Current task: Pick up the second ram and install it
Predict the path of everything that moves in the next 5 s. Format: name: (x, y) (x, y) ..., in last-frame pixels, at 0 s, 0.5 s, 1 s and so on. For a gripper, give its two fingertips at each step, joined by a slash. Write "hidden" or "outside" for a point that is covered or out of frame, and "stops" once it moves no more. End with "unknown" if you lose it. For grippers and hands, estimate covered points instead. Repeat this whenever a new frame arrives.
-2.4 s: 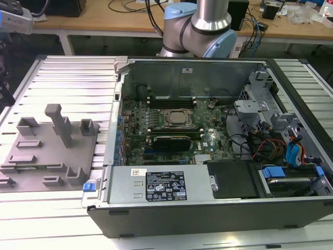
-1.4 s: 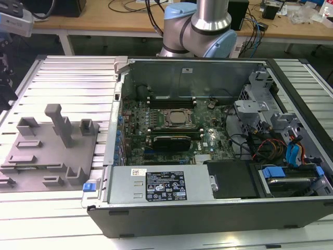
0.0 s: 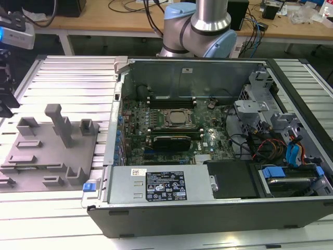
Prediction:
gripper: (8, 111)/(2, 119) (10, 114)/(4, 122) (12, 116)/(6, 125) (13, 119)/(7, 127) (14, 121)/(8, 129) (15, 122)/(9, 131) (16, 124)/(10, 133) (17, 127)/(11, 135) (17, 129)/(12, 137) (17, 132)/(12, 140) (17, 135)/(11, 143)

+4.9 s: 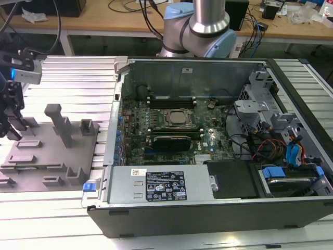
gripper: (17, 133)/(12, 142) (16, 138)/(10, 147) (16, 141)/(10, 150) (17, 143)/(12, 152) (19, 147)/(14, 156) (22, 149)/(18, 158) (24, 151)/(19, 160) (25, 153)/(20, 161) (26, 154)/(21, 162) (26, 155)/(22, 164) (27, 158)/(23, 166)

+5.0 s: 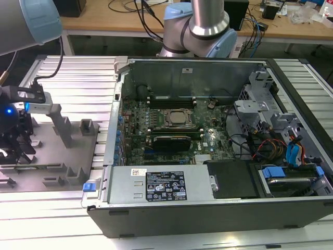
green RAM stick: (32, 168) (32, 168) (32, 168) (32, 168) (32, 168) (32, 168) (32, 167) (31, 167) (28, 164) (27, 162) (25, 160)
gripper: (27, 158)/(23, 166) (29, 161)/(25, 169) (30, 165)/(27, 174) (32, 167)/(28, 175) (31, 169)/(29, 173) (31, 171)/(30, 172) (31, 171)/(30, 172) (29, 169)/(29, 170) (27, 167)/(27, 168) (26, 165)/(25, 167) (24, 163)/(24, 165)

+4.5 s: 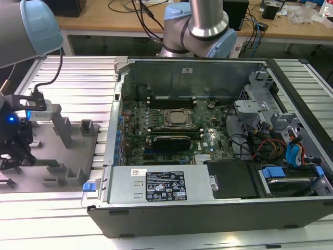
green RAM stick: (27, 162) (25, 160) (23, 158) (21, 156) (20, 154) (18, 152) (16, 149) (15, 146) (13, 143) (11, 140) (8, 137)
gripper: (26, 165)/(25, 167) (24, 163)/(24, 165) (22, 161)/(22, 163) (20, 159)/(20, 160) (19, 157)/(18, 158) (17, 154)/(16, 156) (15, 152)/(14, 153) (13, 149)/(12, 151) (11, 147)/(10, 148) (8, 144)/(7, 145) (5, 140)/(4, 141)

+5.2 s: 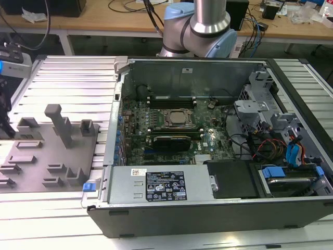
green RAM stick: (7, 135) (6, 133) (4, 129) (2, 127) (0, 124) (0, 120) (0, 116) (0, 111) (0, 103) (0, 92) (0, 87)
gripper: (4, 139)/(3, 140) (2, 136)/(1, 137) outside outside outside outside outside outside outside outside outside

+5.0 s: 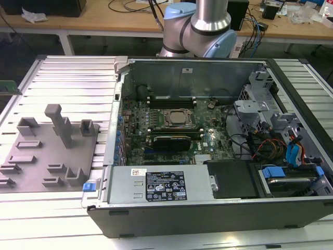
green RAM stick: (0, 87) (0, 82) (0, 77) (0, 71) (0, 69) (0, 69) (10, 69) (23, 69) (40, 69) (61, 69) (79, 69)
gripper: outside outside outside outside outside outside (5, 72)/(5, 74) (19, 72)/(18, 74) (38, 72)/(38, 74) (61, 73)/(60, 74) (75, 73)/(74, 74)

